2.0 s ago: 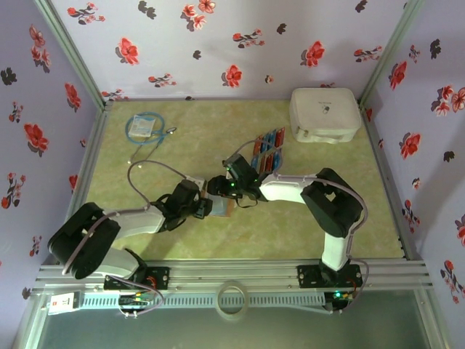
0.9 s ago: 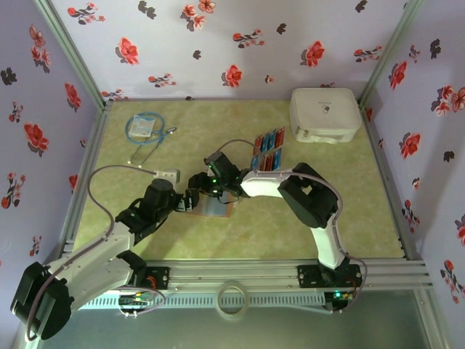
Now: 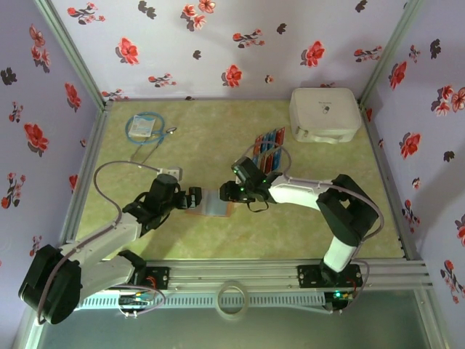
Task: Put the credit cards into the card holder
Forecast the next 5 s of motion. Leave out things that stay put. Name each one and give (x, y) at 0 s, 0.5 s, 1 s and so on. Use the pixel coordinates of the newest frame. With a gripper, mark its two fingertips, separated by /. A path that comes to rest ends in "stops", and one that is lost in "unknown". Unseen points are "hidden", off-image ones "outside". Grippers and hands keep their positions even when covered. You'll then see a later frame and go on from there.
robot's left gripper: (172, 189)/(197, 190) (172, 190)/(197, 190) (172, 191)/(197, 191) (172, 191)/(197, 191) (173, 191)/(197, 191) (173, 192)/(197, 192) (173, 193)/(198, 192) (170, 189)/(195, 187) (163, 189)/(188, 183) stops
robot's right gripper: (223, 195)/(233, 196) (230, 193)/(240, 194) (238, 198)/(245, 198) (247, 195)/(248, 195) (242, 190)/(251, 191) (236, 200)/(241, 200) (243, 197)/(243, 197) (244, 174)/(256, 174) (257, 153)/(268, 151) (267, 158)/(275, 157) (268, 160)/(275, 159)

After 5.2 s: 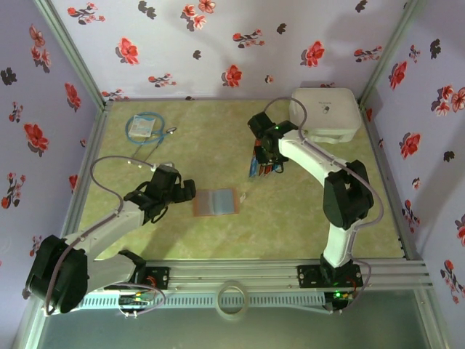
red VIP credit card: (269, 164) (269, 164) (269, 164) (269, 164) (268, 164) (267, 160) (258, 160) (242, 170) (234, 179) (227, 188) (223, 194)
robot's left gripper: (164, 190)/(189, 185) (164, 190)/(189, 186) (163, 191)/(188, 187) (164, 191)/(188, 187) (163, 193)/(187, 188) (163, 193)/(187, 188) (162, 194)/(187, 189) (163, 195)/(188, 191) (164, 197)/(190, 194) (173, 200)/(198, 201) (171, 200)/(197, 201)
robot's right gripper: (267, 161)/(274, 161) (266, 162)/(272, 161) (266, 162)/(273, 161) (267, 162)/(274, 161) (269, 162)/(271, 162) (268, 161)/(268, 161) (263, 147)/(263, 147) (242, 174)/(242, 174) (228, 182)/(228, 182) (227, 187)/(227, 187) (226, 195)/(226, 195)

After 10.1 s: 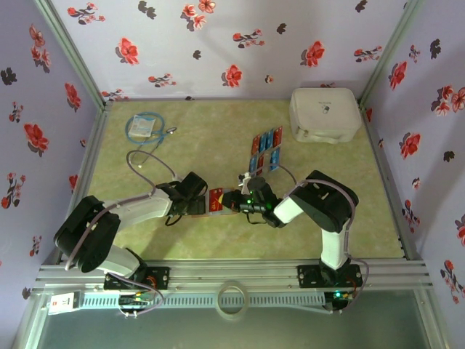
robot's left gripper: (172, 206)/(198, 205) (172, 206)/(198, 205) (172, 206)/(198, 205) (172, 206)/(198, 205) (172, 206)/(198, 205) (168, 203)/(194, 201) (164, 202)/(190, 199) stops

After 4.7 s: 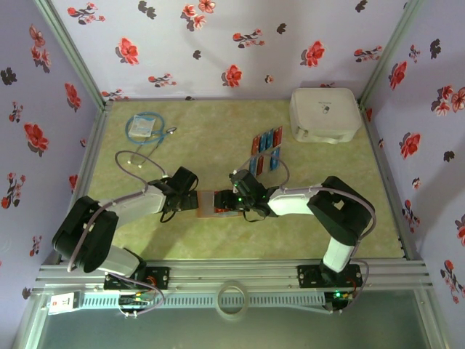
robot's left gripper: (164, 204)/(190, 200) (164, 204)/(190, 201) (165, 205)/(190, 201) (169, 202)/(195, 198) (176, 205)/(200, 203) stops
robot's right gripper: (217, 201)/(227, 203) (220, 203)/(228, 204) (223, 203)/(229, 204) (224, 204)/(230, 204) (228, 204)/(231, 205) (229, 203)/(231, 203) (229, 201)/(229, 201) (230, 202)/(230, 202) (231, 203)/(231, 203) (229, 203)/(229, 203) (225, 201)/(230, 203)

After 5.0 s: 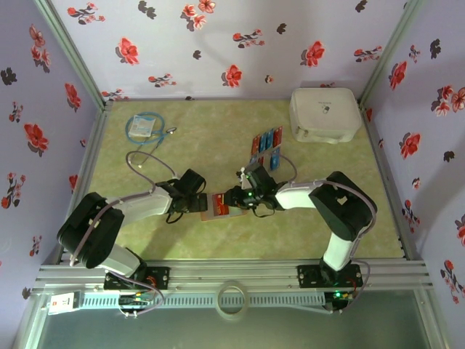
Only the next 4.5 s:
red VIP credit card: (221, 204) (220, 204) (220, 204) (217, 205) (213, 206) (210, 207) stops
robot's left gripper: (175, 205)/(200, 203) (170, 203)/(196, 200) (165, 207)/(190, 204) (167, 205)/(192, 205) (167, 205)/(193, 205) (167, 205)/(193, 205) (167, 203)/(193, 202) (166, 208)/(191, 207) stops
robot's right gripper: (225, 201)/(230, 203) (227, 192)/(234, 192) (230, 198)/(232, 197) (228, 200)/(231, 199) (221, 202)/(224, 201) (214, 203)/(218, 202) (225, 204)/(226, 204) (220, 203)/(220, 203) (216, 207)/(216, 207) (213, 208)/(213, 208)

